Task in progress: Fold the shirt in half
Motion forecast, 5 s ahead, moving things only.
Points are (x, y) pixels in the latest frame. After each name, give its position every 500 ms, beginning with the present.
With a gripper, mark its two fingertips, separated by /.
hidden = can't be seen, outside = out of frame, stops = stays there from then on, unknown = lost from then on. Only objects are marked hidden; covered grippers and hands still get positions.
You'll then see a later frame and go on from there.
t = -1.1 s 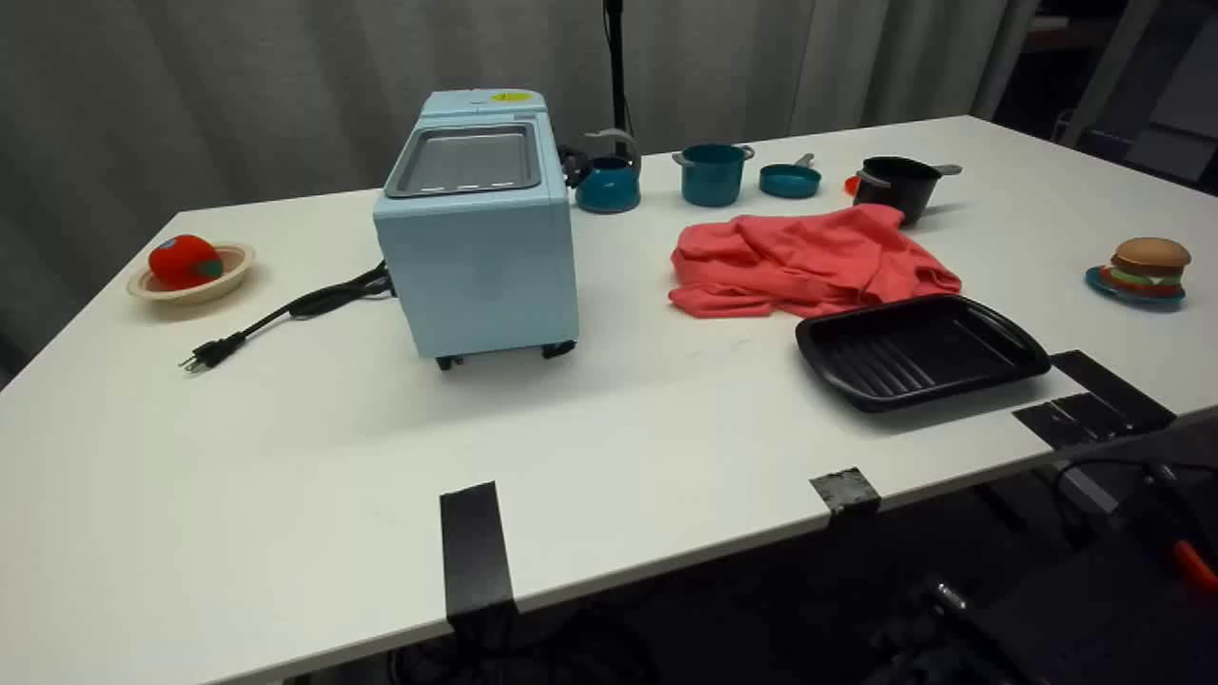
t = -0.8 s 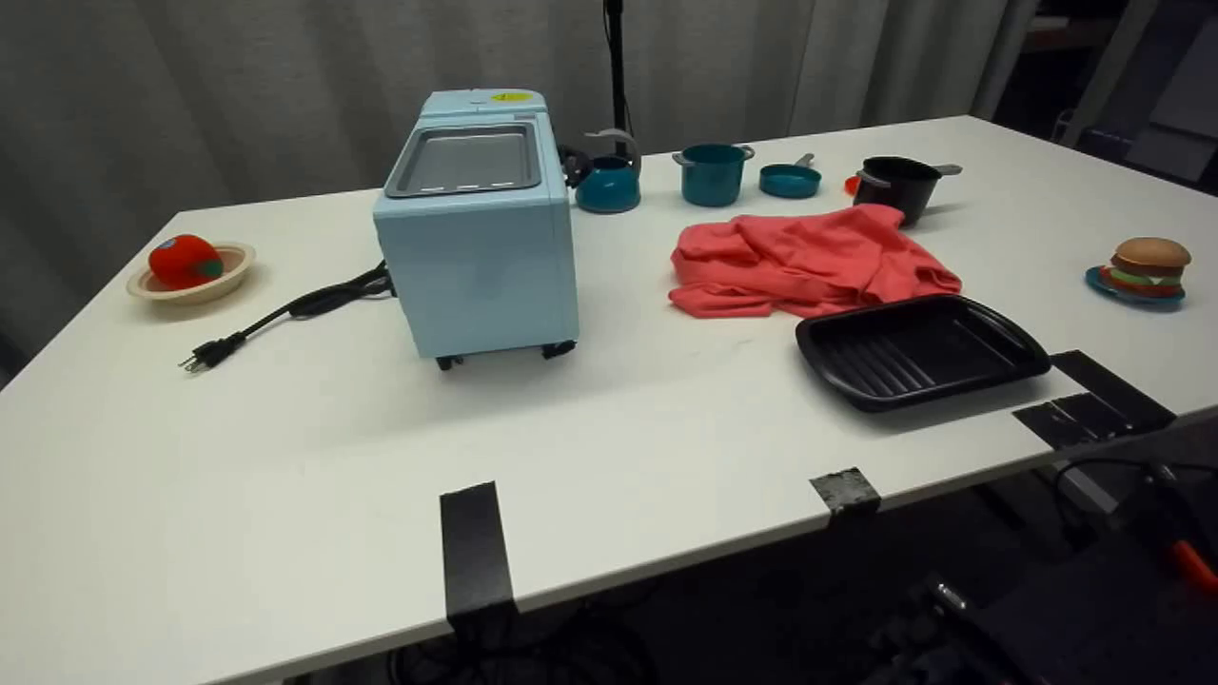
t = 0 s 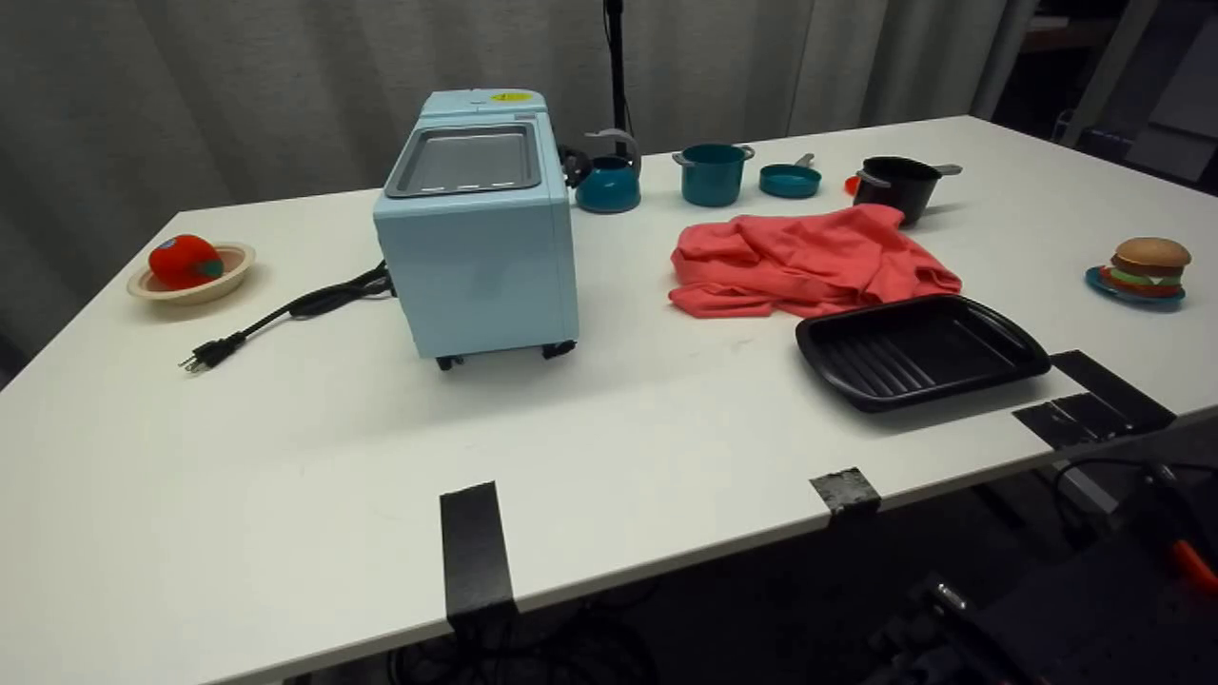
black robot gripper: outside outside outside outside (874, 181)/(940, 179) (880, 187)/(946, 190) (884, 188)/(953, 190) (881, 205)/(944, 206) (877, 224)/(933, 225) (873, 239)/(921, 239) (863, 199)/(889, 199)

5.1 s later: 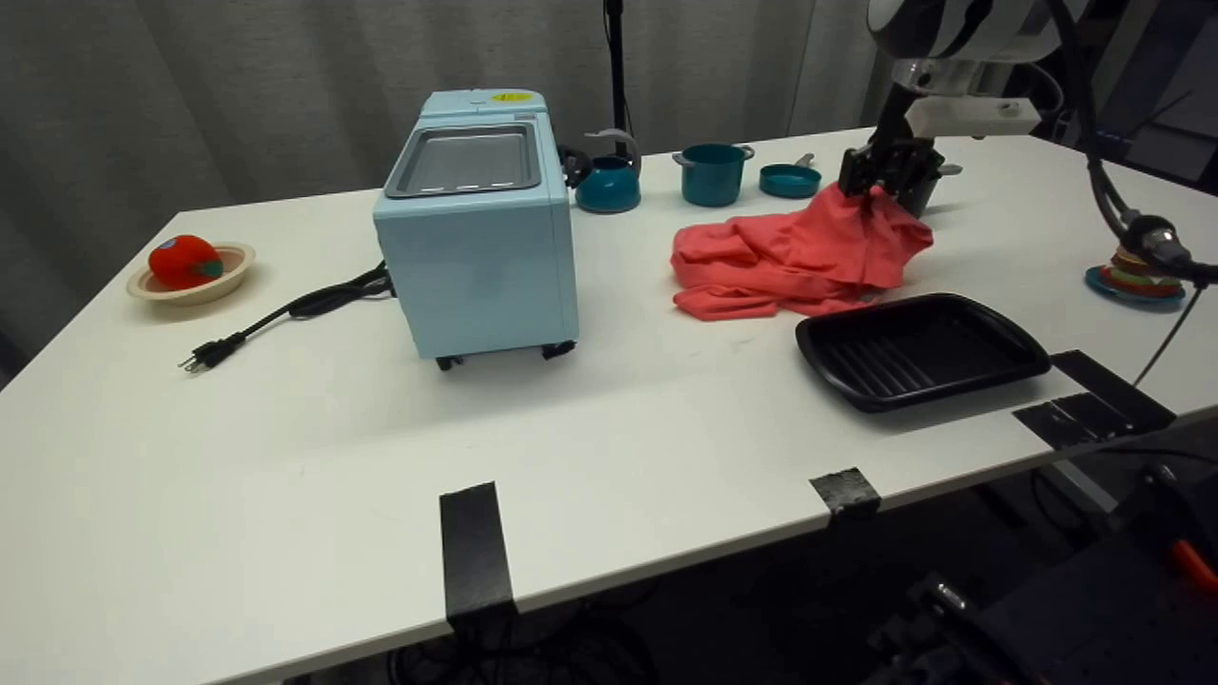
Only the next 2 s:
red shirt: (803, 255) (779, 229) (725, 266) (720, 270) (716, 274)
black robot gripper: (862, 194)/(885, 194) (796, 117)/(817, 115) (712, 192)/(737, 185) (750, 158)/(791, 143) (788, 124)/(846, 101)

